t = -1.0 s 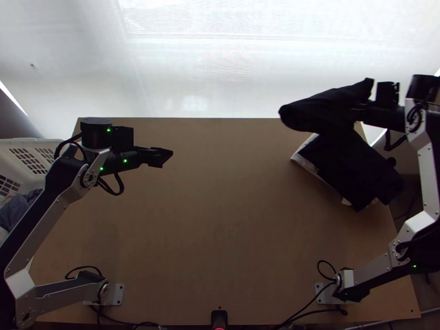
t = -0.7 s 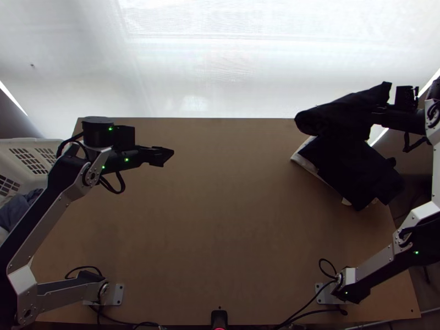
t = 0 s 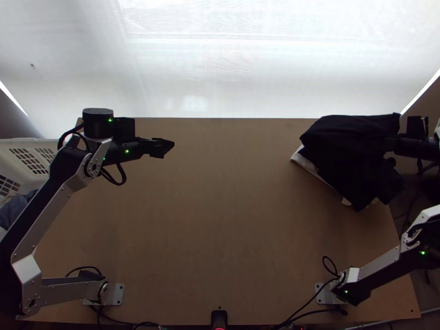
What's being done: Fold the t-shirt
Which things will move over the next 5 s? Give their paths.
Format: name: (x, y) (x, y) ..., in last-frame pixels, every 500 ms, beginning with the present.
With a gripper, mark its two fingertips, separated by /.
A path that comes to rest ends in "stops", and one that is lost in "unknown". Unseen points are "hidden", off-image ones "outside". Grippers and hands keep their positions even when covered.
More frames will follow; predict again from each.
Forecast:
folded black t-shirt: (350, 140) (352, 151) (351, 155) stops
robot's left gripper: (156, 144)/(175, 145) (156, 142)/(175, 143) (152, 141)/(171, 142) (146, 139)/(166, 140) (134, 136)/(154, 135) (125, 137)/(146, 135) (118, 140)/(139, 138) (78, 144)/(102, 139) (64, 176)/(90, 170) (65, 194)/(92, 189) (68, 209)/(92, 201)
robot's right gripper: (359, 137)/(360, 138) (367, 166)/(371, 168) (380, 173)/(397, 176) (396, 140)/(427, 141) (347, 137)/(374, 137) (352, 141)/(379, 142) (373, 115)/(403, 122) (383, 132)/(419, 138) (362, 178)/(401, 180) (341, 188)/(373, 189) (329, 198)/(356, 201)

